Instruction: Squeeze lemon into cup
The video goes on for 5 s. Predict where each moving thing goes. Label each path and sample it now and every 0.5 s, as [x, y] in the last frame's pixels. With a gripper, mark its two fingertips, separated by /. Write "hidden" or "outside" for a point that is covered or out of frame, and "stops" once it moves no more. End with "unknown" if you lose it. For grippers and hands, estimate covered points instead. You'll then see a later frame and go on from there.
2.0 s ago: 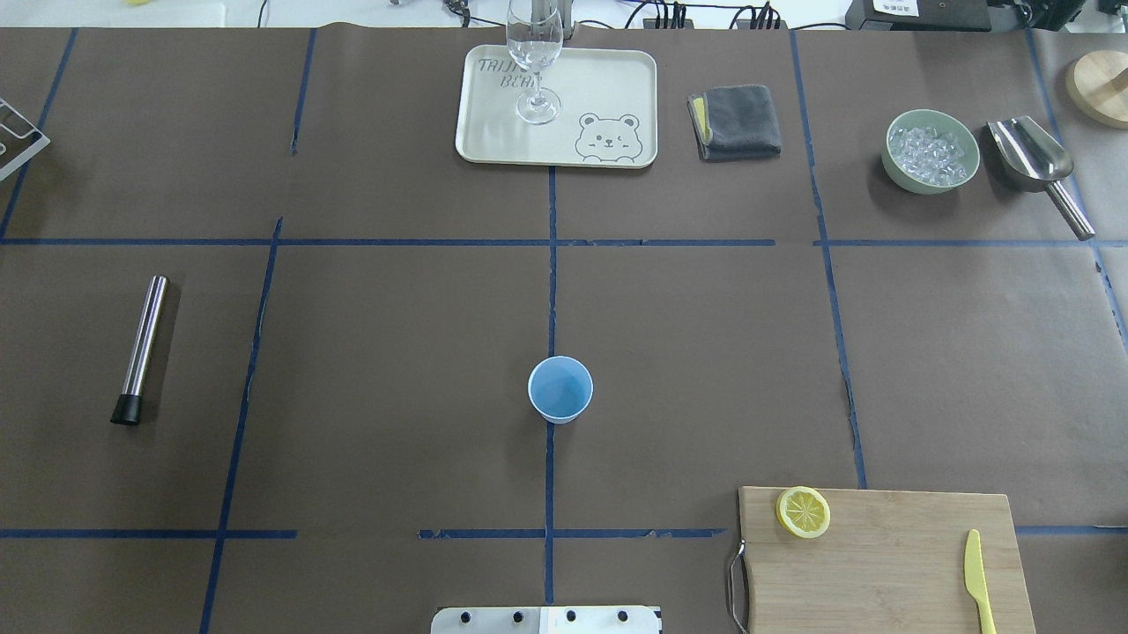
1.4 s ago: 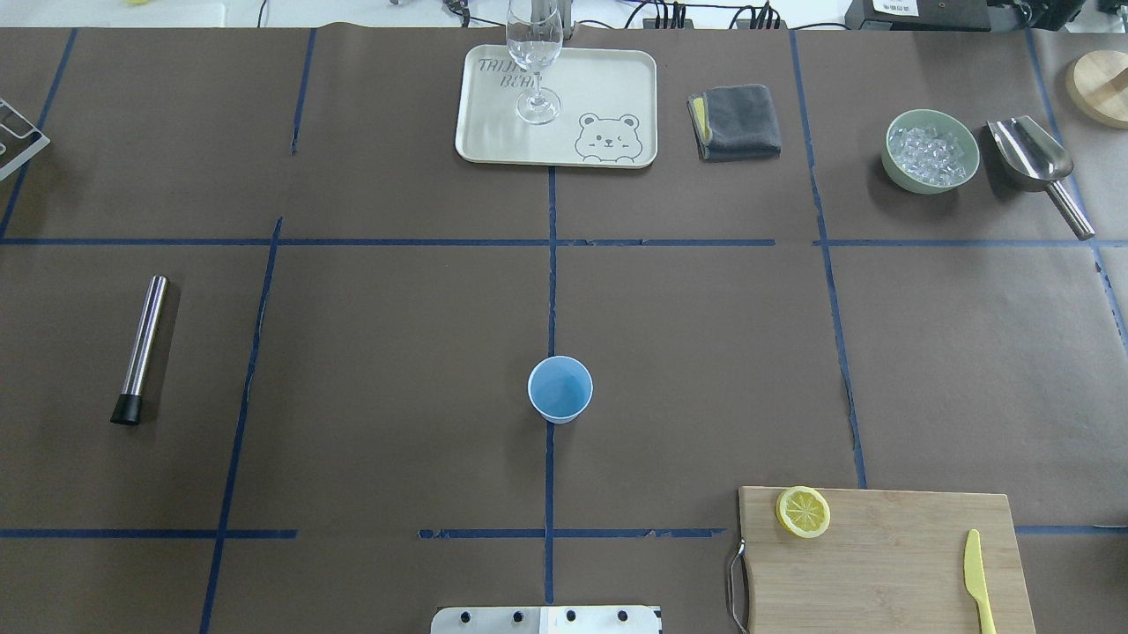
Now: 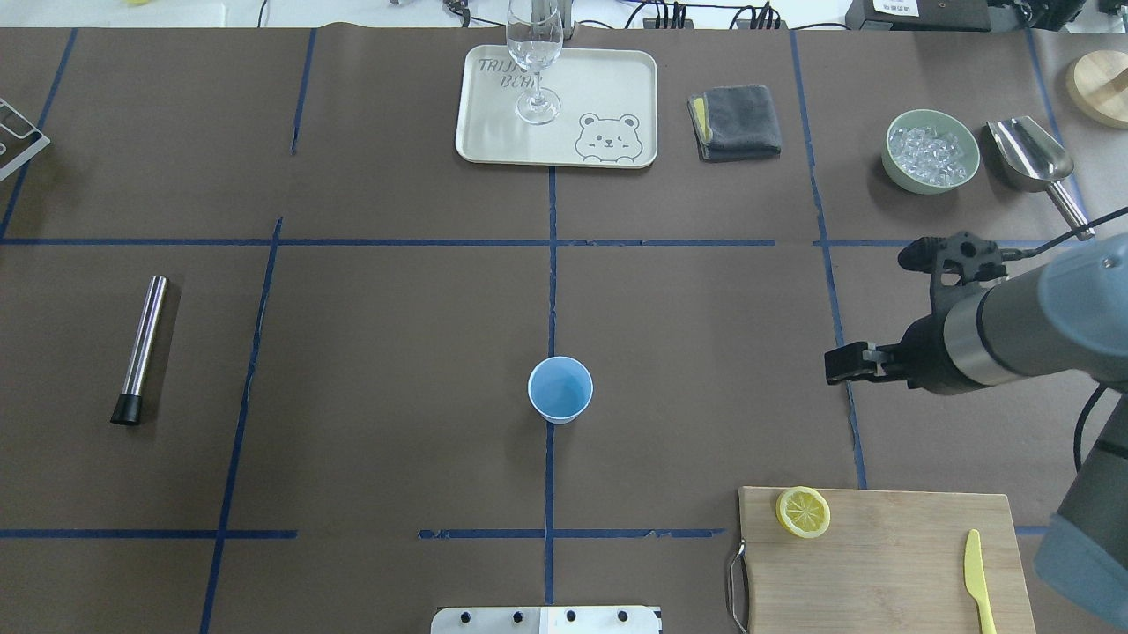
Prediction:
robot's right gripper: [829, 376]/[901, 379] [771, 448]/[843, 452] [756, 490]/[826, 491] [761, 509]/[831, 508] [765, 526]/[836, 524] [761, 528]/[831, 525] [761, 528]/[831, 525] [764, 520]/[834, 517] [766, 516]/[832, 515] [770, 516]/[824, 515] [772, 515]/[818, 514]

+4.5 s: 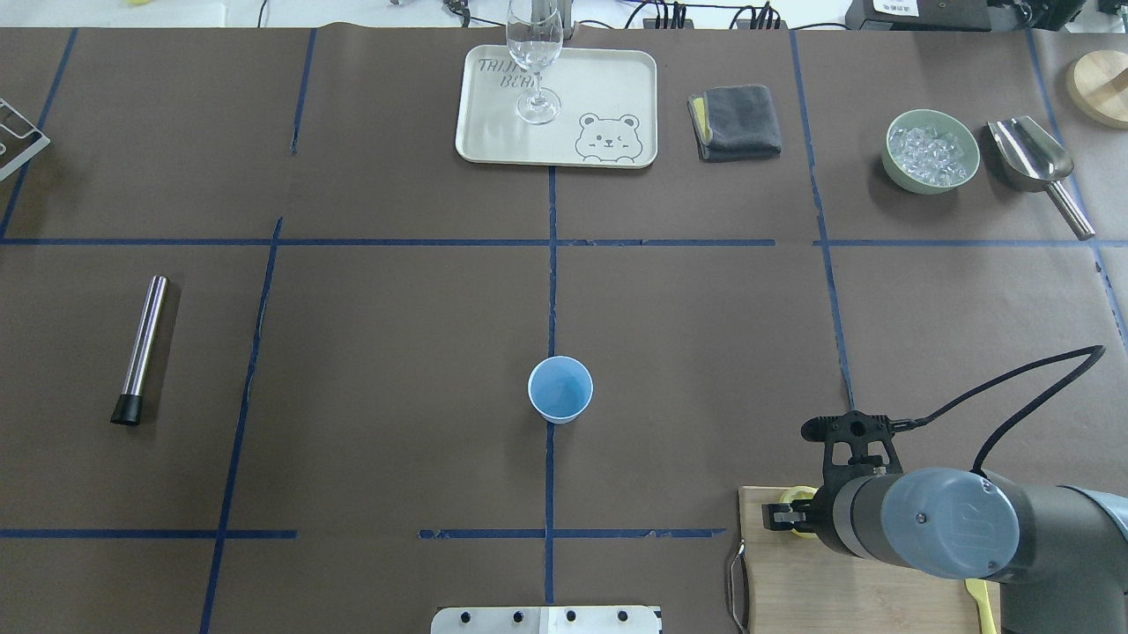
stack of lemon slices: [804, 512] [802, 511] [801, 511] [800, 511] [798, 511] [793, 510] [761, 492] [698, 445] [605, 391] [558, 363] [555, 375]
robot's right gripper: [769, 516]/[824, 515] [772, 515]/[818, 514] [771, 514]/[816, 513] [772, 514]/[814, 513] [776, 513]/[812, 513] [772, 515]/[806, 514] [738, 495]/[771, 495] [680, 445]/[713, 447] [572, 380]/[607, 384] [529, 353]/[564, 358] [526, 369]/[558, 373]

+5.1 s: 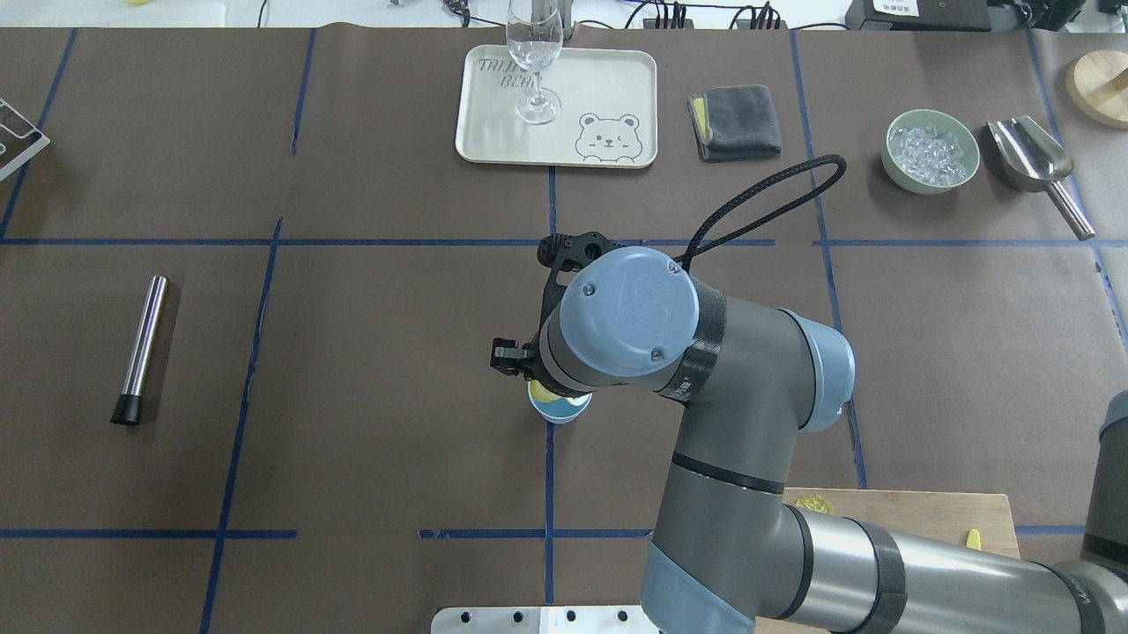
robot's left gripper: outside outside outside outside outside outside outside/[70, 246] [64, 291]/[132, 290] [115, 317]/[180, 314] [120, 324]/[183, 323] [119, 327]/[179, 326]
robot's right gripper: [526, 372]/[558, 376] [525, 378]/[562, 382] [517, 376]/[571, 383] [519, 368]/[594, 378] [629, 327]/[708, 331] [751, 290]/[832, 287] [934, 245]/[1011, 236] [1067, 233]/outside [1093, 225]/outside stops

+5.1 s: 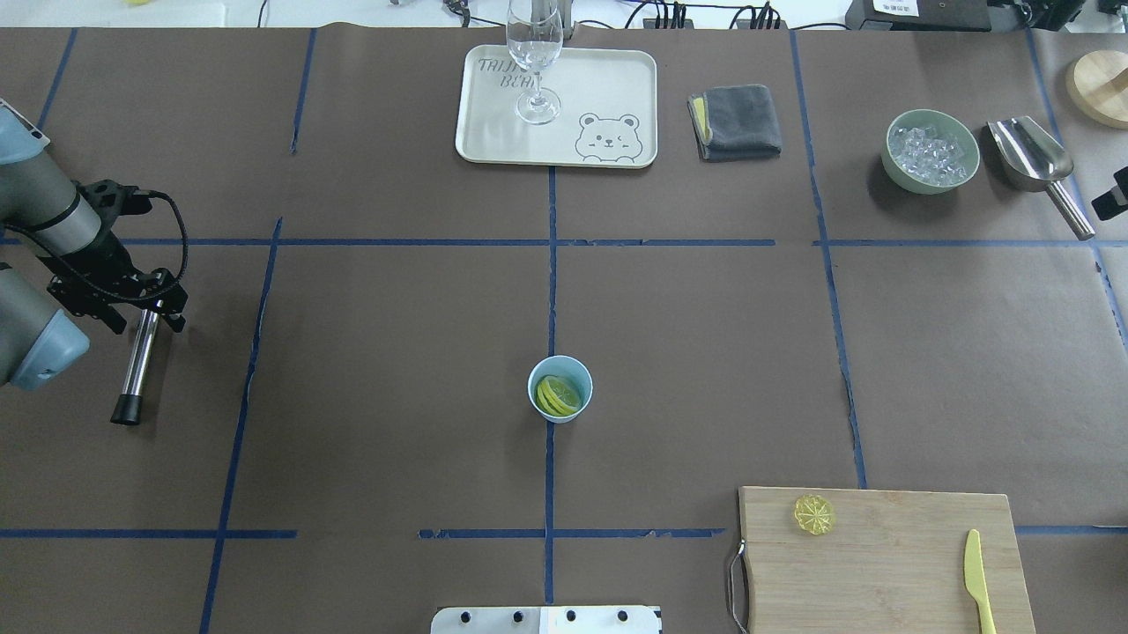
steel muddler with black tip: [141, 350] [139, 346] [151, 330] [203, 280] [255, 230] [329, 222] [424, 262] [500, 302] [529, 312] stops
robot's left gripper: [120, 327]/[178, 326] [138, 316]/[158, 316] [156, 287]/[175, 288] [175, 199]/[197, 204] [256, 172]/[279, 175] [310, 148]/[334, 148] [395, 239]/[419, 235] [484, 270]/[508, 270] [513, 282]/[535, 284] [511, 272]/[533, 274] [511, 269]/[532, 271]
robot's right gripper: [1093, 217]/outside [1094, 216]/outside [1095, 213]/outside [1103, 217]/outside outside outside outside stops

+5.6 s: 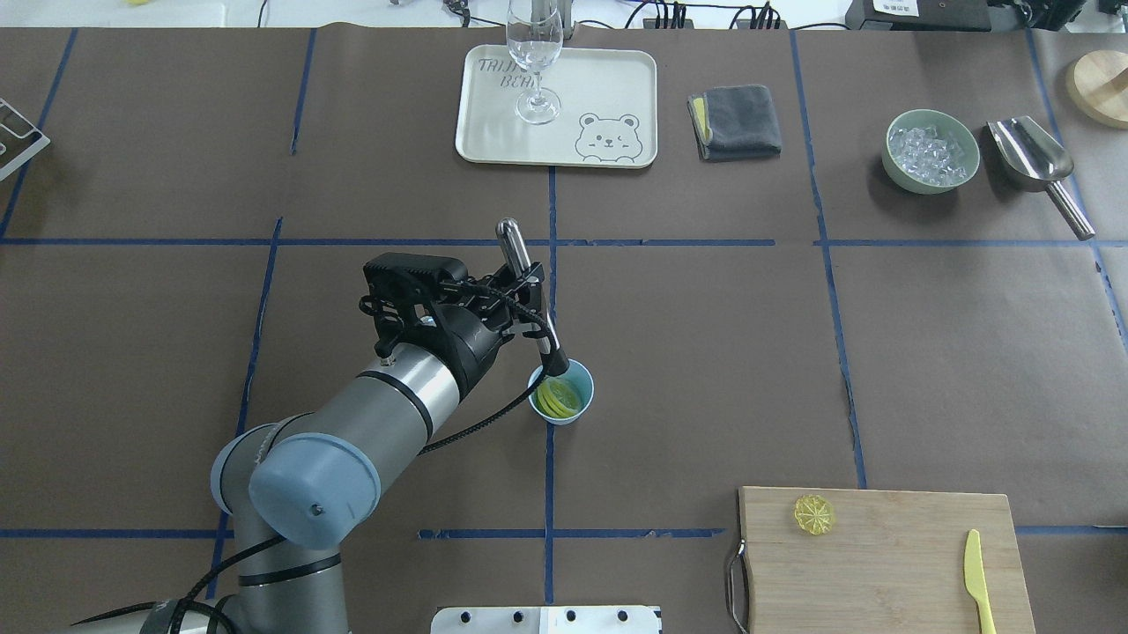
steel muddler with black tip: [534, 299] [545, 306] [545, 308] [545, 316] [545, 325] [546, 338] [535, 311] [517, 261] [429, 208] [264, 194] [116, 230]
robot's left gripper: [520, 272]/[541, 274] [528, 274]/[549, 277] [528, 276]/[548, 279] [529, 284]/[550, 286] [529, 297]/[549, 300] [530, 306]/[550, 309] [530, 304]/[550, 308] [507, 234]/[528, 237] [431, 174]/[450, 177] [249, 138]/[269, 139] [102, 192]/[128, 195]

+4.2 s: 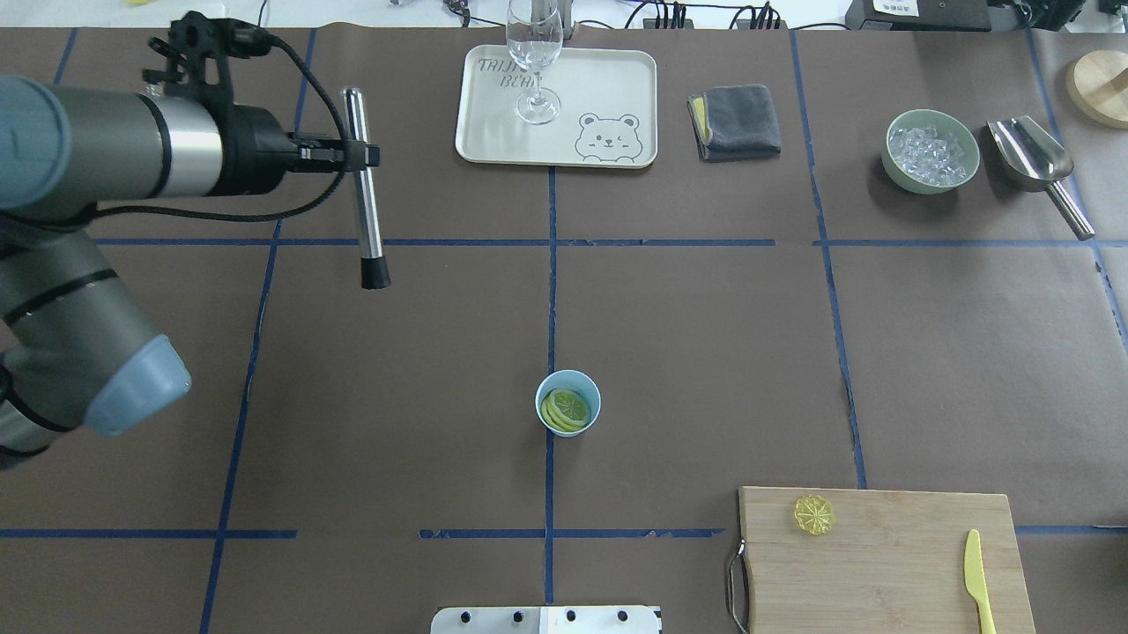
steel muddler with black tip: [365, 190] [177, 198] [76, 263] [80, 293] [89, 318] [108, 330] [125, 342] stops
robot's left gripper: [357, 155]/[376, 157] [166, 153]/[189, 155] [73, 229]/[99, 232] [69, 272]/[93, 274] [101, 297]/[122, 299] [102, 304]/[136, 308] [82, 274]/[153, 283] outside/[72, 179] outside outside outside

